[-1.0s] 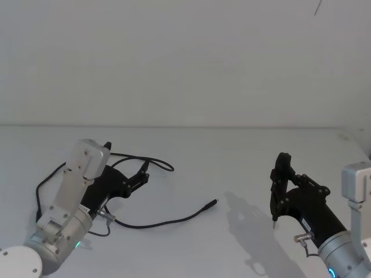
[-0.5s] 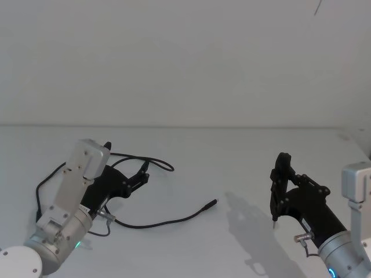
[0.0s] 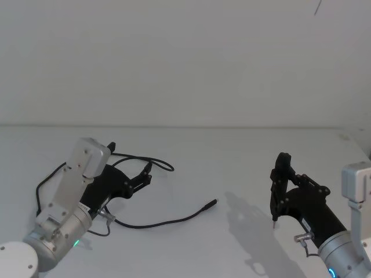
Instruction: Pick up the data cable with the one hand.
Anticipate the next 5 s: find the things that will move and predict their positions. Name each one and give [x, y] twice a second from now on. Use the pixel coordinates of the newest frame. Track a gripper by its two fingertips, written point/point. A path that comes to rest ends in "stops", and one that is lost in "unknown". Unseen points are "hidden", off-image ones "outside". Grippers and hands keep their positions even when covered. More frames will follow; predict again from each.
left gripper: [114, 144]/[151, 164] [126, 150]/[159, 173] [132, 163]/[159, 188] [132, 172]/[154, 199] [135, 181]/[154, 208] [142, 190]/[159, 217] [148, 195]/[165, 222] [155, 197]/[170, 224] [162, 202]/[173, 223] [167, 214]/[171, 224] [167, 219]/[169, 224]

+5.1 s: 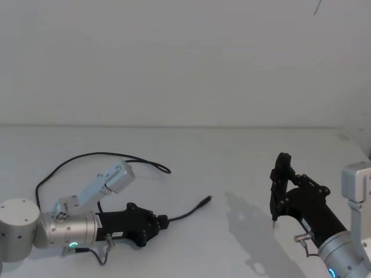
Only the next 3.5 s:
black data cable: [117, 188] [118, 176] [118, 177] [119, 182] stops
black test pen: [278, 190] [278, 190] [278, 190] [278, 190] [263, 171] [252, 156] [242, 145] [232, 134]
left gripper: [167, 219]/[168, 224] [167, 194]/[168, 199] [169, 193]/[171, 199] [172, 199]/[174, 205] stops
right gripper: [282, 155]/[288, 156] [282, 155]/[288, 156] [282, 155]/[288, 156] [282, 155]/[288, 156] [271, 134]/[278, 137] [261, 120]/[268, 122] [251, 108]/[258, 111] [242, 97]/[249, 99]

